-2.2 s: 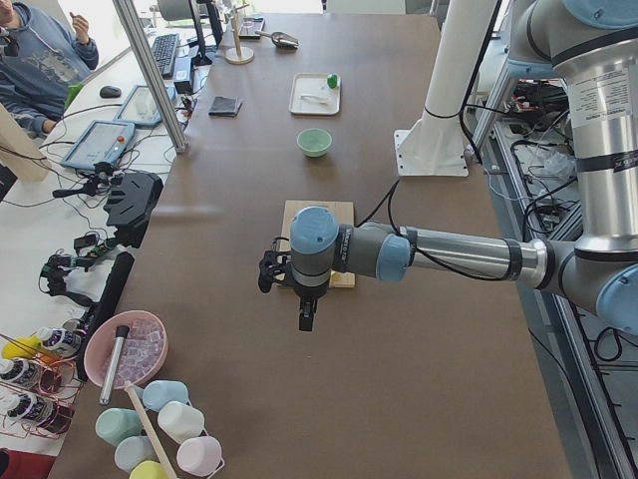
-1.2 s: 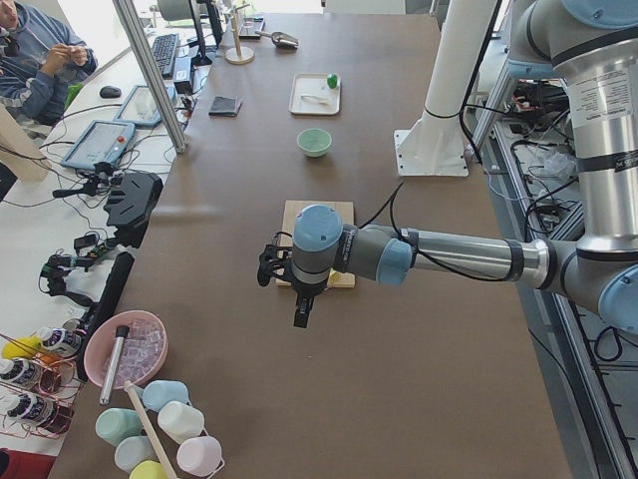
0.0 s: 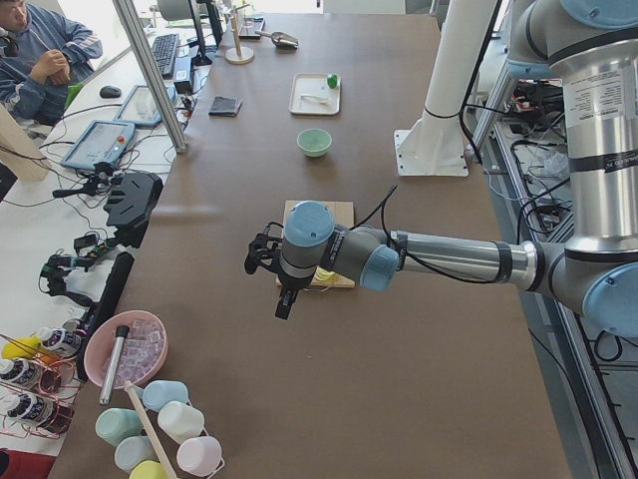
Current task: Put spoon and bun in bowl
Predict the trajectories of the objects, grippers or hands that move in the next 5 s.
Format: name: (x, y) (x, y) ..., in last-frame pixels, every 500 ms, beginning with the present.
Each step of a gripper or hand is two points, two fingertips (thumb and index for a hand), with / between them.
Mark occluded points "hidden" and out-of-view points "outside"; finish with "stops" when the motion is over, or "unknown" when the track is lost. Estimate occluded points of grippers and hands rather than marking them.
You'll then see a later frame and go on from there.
white spoon: (315, 98) (315, 98) (315, 98) (315, 98) (315, 98) (315, 98) (315, 99) (309, 108) (303, 118) (303, 129) (307, 139)
hand on the left: (61, 57)/(67, 62) (62, 57)/(68, 61) (62, 56)/(68, 60) (64, 57)/(70, 60) (68, 60)/(74, 63) (68, 60)/(74, 63) (66, 58)/(72, 60) (60, 54)/(66, 54) (54, 49)/(59, 47) (51, 46)/(55, 43) (51, 45)/(55, 42)
hand on the right: (57, 72)/(54, 79) (62, 67)/(63, 75) (68, 63)/(72, 71) (72, 59)/(79, 68) (72, 57)/(80, 66) (72, 56)/(80, 65) (73, 55)/(80, 64) (69, 54)/(77, 64) (66, 53)/(74, 64) stops
robot's left gripper: (283, 312)/(295, 280) (280, 301)/(288, 269) (284, 298)/(292, 266) (284, 298)/(292, 266) (282, 296)/(291, 264) (281, 295)/(289, 263) (277, 294)/(285, 262) (276, 295)/(285, 263) (276, 295)/(285, 263) (276, 296)/(284, 264) (267, 280)/(274, 249)
robot's right gripper: (320, 10)/(318, 2) (315, 26)/(314, 20) (312, 52)/(315, 45) (311, 79)/(316, 71) (314, 94)/(319, 86) (312, 102)/(316, 95) (313, 101)/(314, 100) (308, 105)/(309, 104) (301, 119)/(303, 117) (295, 130)/(298, 128) (297, 120)/(306, 113)

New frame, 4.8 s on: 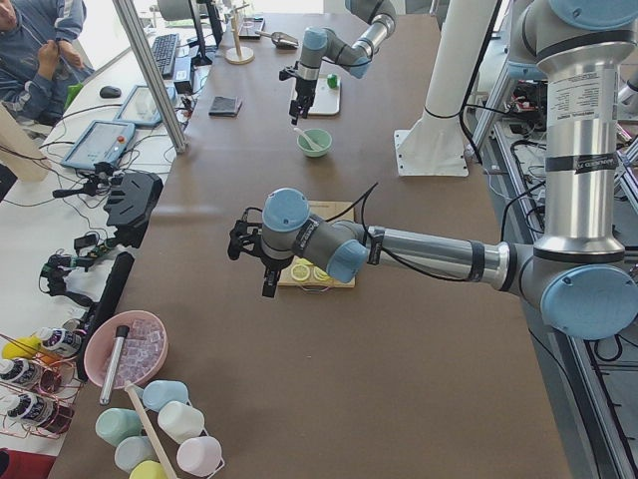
white bun: hidden hidden (308, 221) (308, 219) (308, 217) (308, 209) (308, 168) (311, 154) (315, 147) (315, 147) hidden
hand on the left: (51, 45)/(55, 42) (51, 45)/(55, 42) (52, 46)/(56, 43) (54, 49)/(58, 48) (58, 56)/(63, 56) (63, 64)/(68, 66) (72, 81)/(79, 85) (73, 85)/(80, 89) (73, 85)/(80, 89) (73, 84)/(80, 88) (68, 71)/(76, 77)
hand on the right: (64, 53)/(73, 65) (64, 53)/(73, 65) (64, 54)/(73, 66) (66, 54)/(74, 63) (71, 54)/(77, 58) (75, 52)/(79, 52) (74, 43)/(73, 38) (79, 51)/(80, 50) (86, 64)/(91, 67) (87, 67)/(93, 70) (77, 59)/(81, 59)
robot's left gripper: (270, 291)/(278, 259) (267, 248)/(271, 220) (284, 228)/(288, 205) (302, 228)/(306, 208) (307, 228)/(311, 211) (309, 212)/(310, 208) (309, 169)/(310, 166) (314, 138)/(315, 136) (313, 138)/(315, 129) (310, 152)/(315, 132) (287, 179)/(296, 160)
robot's right gripper: (294, 126)/(303, 121) (300, 102)/(309, 95) (301, 81)/(308, 74) (302, 72)/(308, 65) (302, 70)/(308, 63) (301, 69)/(308, 62) (300, 59)/(307, 52) (303, 49)/(309, 42) (304, 48)/(309, 41) (302, 45)/(308, 38) (302, 34)/(305, 27)

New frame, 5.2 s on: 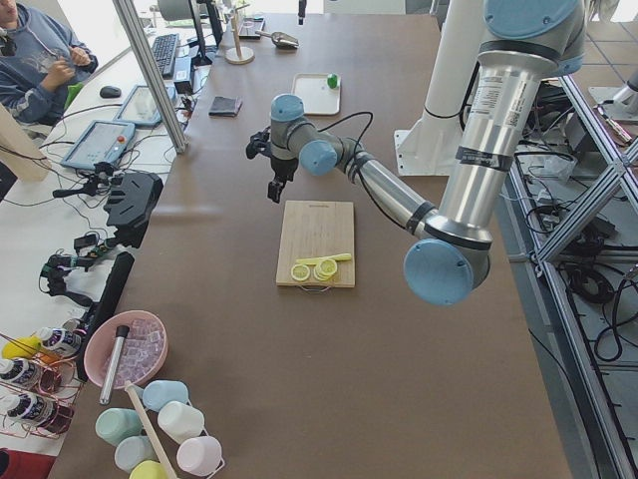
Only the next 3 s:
hand on the right: (72, 54)/(74, 52) (62, 59)/(55, 57) (65, 59)/(59, 55) (69, 57)/(65, 53) (72, 56)/(70, 51) (75, 58)/(72, 54) (78, 60)/(74, 57)
robot's left gripper: (277, 204)/(289, 184) (276, 269)/(292, 243) (291, 292)/(302, 262) (289, 301)/(299, 269) (289, 307)/(298, 274) stops
robot's right gripper: (302, 26)/(304, 20) (306, 16)/(306, 9) stops

